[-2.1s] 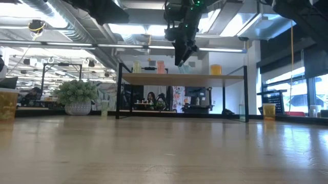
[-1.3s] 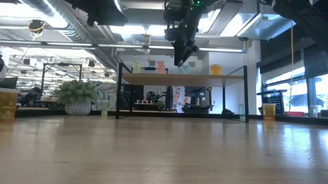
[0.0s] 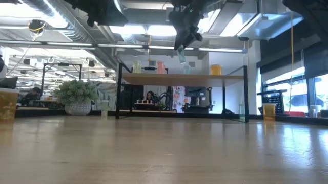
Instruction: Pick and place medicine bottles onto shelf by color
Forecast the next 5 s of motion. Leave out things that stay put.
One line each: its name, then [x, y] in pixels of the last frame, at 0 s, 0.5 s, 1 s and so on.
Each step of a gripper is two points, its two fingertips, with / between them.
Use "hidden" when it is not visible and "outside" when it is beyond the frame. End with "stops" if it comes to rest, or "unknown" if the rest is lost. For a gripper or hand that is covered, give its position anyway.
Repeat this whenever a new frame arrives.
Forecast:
translucent teal pill bottle: [181, 55] [187, 51] [192, 50] [195, 50] [197, 44] [200, 35] [208, 24] [213, 20] [207, 31] [197, 47] [191, 57]
robot's right gripper: [175, 49]/[179, 51] [183, 48]/[186, 50] [185, 45]/[188, 48] [187, 46]/[190, 48] [191, 39]/[194, 41] [193, 32]/[195, 34] [205, 14]/[208, 16] [208, 13]/[210, 15] [206, 27]/[208, 30] [193, 40]/[195, 43] [187, 50]/[190, 53]

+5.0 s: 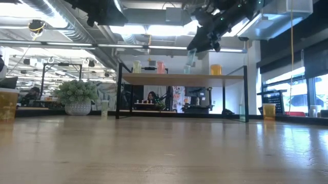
translucent teal pill bottle: [191, 57] [188, 63] [188, 68] stops
robot's left gripper: [125, 24]/[128, 21] [125, 24]/[128, 21] [125, 24]/[128, 21] [125, 24]/[128, 21] [125, 24]/[128, 21] [125, 24]/[128, 21] [125, 24]/[128, 21] [125, 24]/[128, 21] [125, 24]/[128, 21] [125, 23]/[128, 21] [124, 8]/[125, 4]
robot's right gripper: [187, 50]/[190, 53] [184, 56]/[187, 59] [184, 63]/[188, 65] [185, 63]/[188, 65] [185, 63]/[189, 65] [185, 63]/[189, 65] [184, 62]/[188, 64] [187, 53]/[191, 55] [190, 34]/[193, 37] [194, 5]/[195, 10] [208, 4]/[210, 9]

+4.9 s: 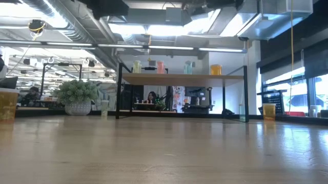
robot's left gripper: [128, 12]/[128, 8] [106, 13]/[107, 7] [95, 38]/[101, 34] [98, 48]/[103, 46] [94, 58]/[100, 55] [97, 68]/[101, 65] [101, 75]/[104, 72] [103, 82]/[104, 80] [109, 83]/[106, 82] [109, 94]/[107, 93] [107, 98]/[105, 97]
robot's right gripper: [205, 2]/[207, 7] [223, 13]/[225, 17] [223, 12]/[225, 17] [224, 9]/[224, 15] [225, 6]/[224, 12] [224, 6]/[224, 13] [223, 14]/[225, 18] stops

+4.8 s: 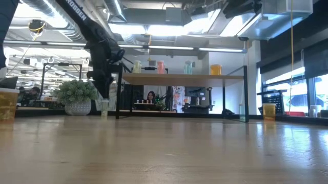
robot's left gripper: [107, 97]/[106, 97] [107, 98]/[106, 97] [107, 98]/[105, 97] [106, 98]/[105, 97] [106, 98]/[105, 97] [106, 98]/[105, 97] [105, 100]/[104, 99] [105, 101]/[104, 101] [104, 102]/[106, 101] [107, 102]/[111, 100] [99, 94]/[104, 94]

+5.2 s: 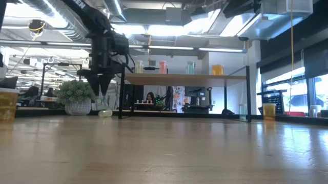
pale yellow pill bottle: [106, 113] [106, 113] [106, 113] [106, 113] [106, 113] [107, 113] [108, 113] [108, 113] [107, 103] [105, 90] [107, 66]
robot's left gripper: [98, 95]/[104, 94] [98, 104]/[105, 103] [100, 106]/[107, 105] [102, 108]/[108, 108] [103, 108]/[109, 108] [104, 114]/[110, 114] [103, 114]/[109, 114] [104, 114]/[108, 114] [105, 109]/[109, 109] [103, 93]/[107, 93] [105, 67]/[109, 67]

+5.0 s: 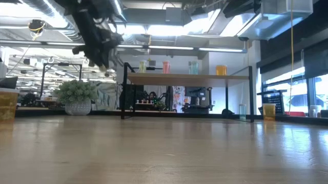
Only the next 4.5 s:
pale yellow pill bottle: [107, 66] [118, 43] [135, 22] [143, 27] [148, 32] [152, 32] [147, 38] [142, 45] [141, 50] [143, 54]
robot's left gripper: [105, 67]/[109, 67] [118, 43]/[121, 41] [135, 25]/[137, 22] [143, 30]/[145, 28] [147, 34]/[149, 32] [152, 34]/[154, 32] [147, 36]/[148, 33] [141, 48]/[142, 45] [140, 51]/[141, 49] [142, 59]/[143, 57]

